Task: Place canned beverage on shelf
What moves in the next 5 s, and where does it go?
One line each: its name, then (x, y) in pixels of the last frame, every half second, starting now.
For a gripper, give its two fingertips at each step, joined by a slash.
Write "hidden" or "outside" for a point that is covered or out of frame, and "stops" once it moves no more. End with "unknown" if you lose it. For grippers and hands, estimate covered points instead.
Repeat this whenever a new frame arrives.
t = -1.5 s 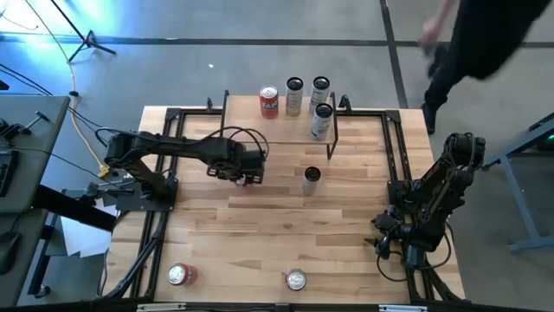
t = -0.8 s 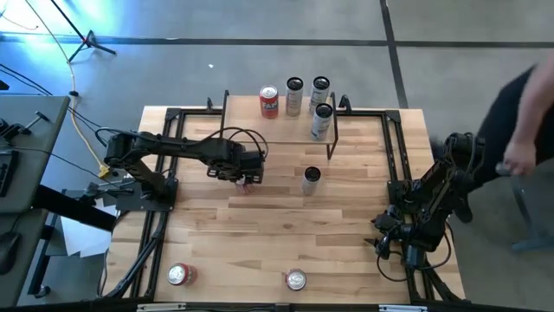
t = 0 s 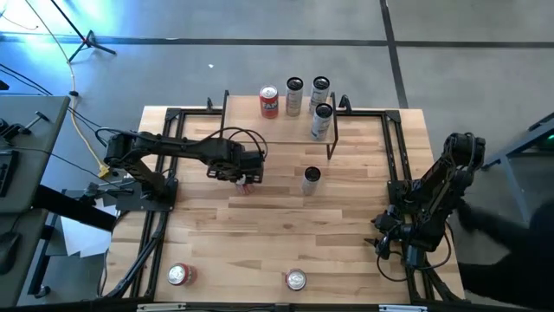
red soda can: (245, 183) (245, 183) (245, 183) (245, 183) hidden (245, 183) (246, 184) (249, 180) (247, 163) (243, 145) (239, 128)
robot's left gripper: (233, 178)/(248, 180) (233, 176)/(250, 178) (232, 178)/(248, 180) (232, 177)/(251, 182) (231, 173)/(251, 175) (235, 180)/(255, 180) (237, 183)/(254, 183) (241, 181)/(255, 180) (237, 161)/(251, 161) (237, 135)/(253, 136) (234, 111)/(250, 112)

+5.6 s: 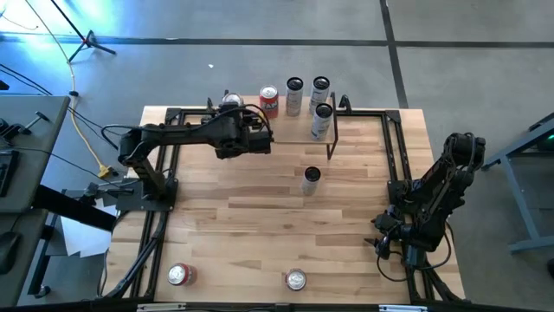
red soda can: (235, 108) (239, 111) (243, 108) (244, 103) stops
robot's left gripper: (224, 107)/(239, 105) (230, 113)/(245, 111) (232, 105)/(247, 105) (232, 101)/(246, 101) (236, 101)/(249, 101) (235, 101)/(249, 102) stops

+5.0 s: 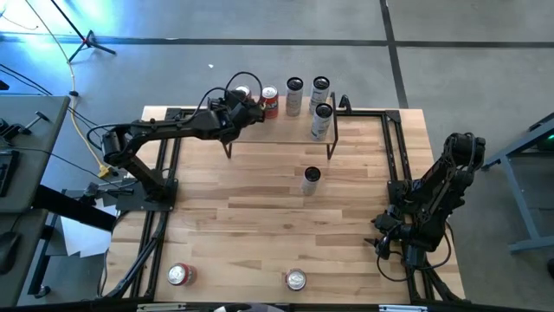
robot's left gripper: (232, 97)/(251, 100) (232, 98)/(253, 101) (232, 112)/(253, 114) (237, 161)/(255, 165) (224, 211)/(242, 216) (186, 259)/(202, 267) (169, 270)/(189, 281) (173, 270)/(193, 281) (204, 250)/(223, 264) (200, 263)/(224, 269) (172, 281)/(198, 282)

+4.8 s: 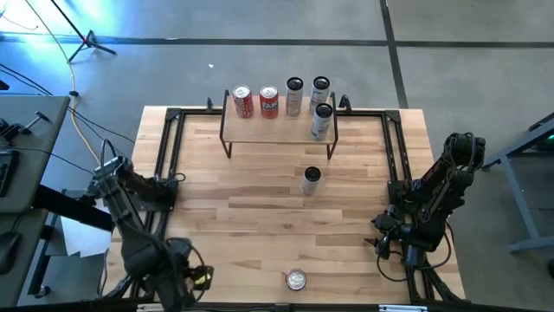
red soda can: hidden hidden (182, 275) (182, 275) (182, 274) (185, 272) (187, 273) (198, 263) (208, 253) (210, 244) (210, 237)
robot's left gripper: (177, 278)/(203, 279) (167, 277)/(193, 277) (166, 276)/(191, 277) (162, 274)/(187, 275) (166, 272)/(190, 273) (165, 273)/(189, 273) (173, 276)/(192, 277) (187, 265)/(200, 266) (203, 251)/(215, 255) (195, 249)/(212, 252) (195, 232)/(211, 235)

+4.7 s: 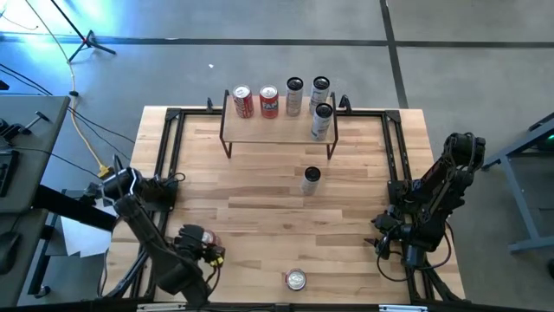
red soda can: (209, 239) (210, 236) (210, 234) (209, 233) (216, 237) (235, 216) (251, 204) (262, 196) stops
robot's left gripper: (194, 240)/(211, 242) (195, 228)/(211, 231) (195, 234)/(214, 237) (200, 231)/(219, 233) (212, 235)/(227, 240) (231, 208)/(241, 221) (257, 191)/(262, 206) (264, 187)/(262, 202) (261, 188)/(256, 203) stops

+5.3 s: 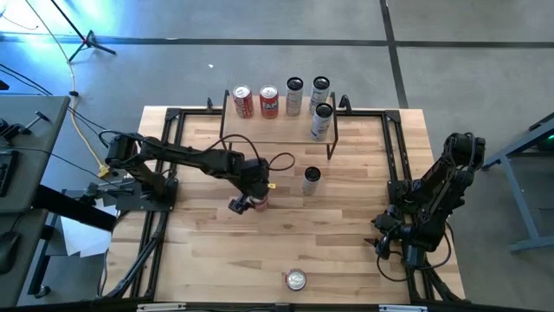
red soda can: (259, 199) (259, 199) (259, 199) (260, 198) (260, 199) (263, 200) (266, 194) (272, 170) (271, 147) (268, 136) (267, 136)
robot's left gripper: (265, 189)/(255, 207) (261, 185)/(258, 205) (256, 187)/(258, 208) (259, 187)/(261, 207) (258, 193)/(261, 210) (261, 195)/(264, 209) (263, 189)/(267, 203) (266, 162)/(273, 177) (263, 136)/(272, 149) (260, 128)/(267, 141) (262, 127)/(267, 139)

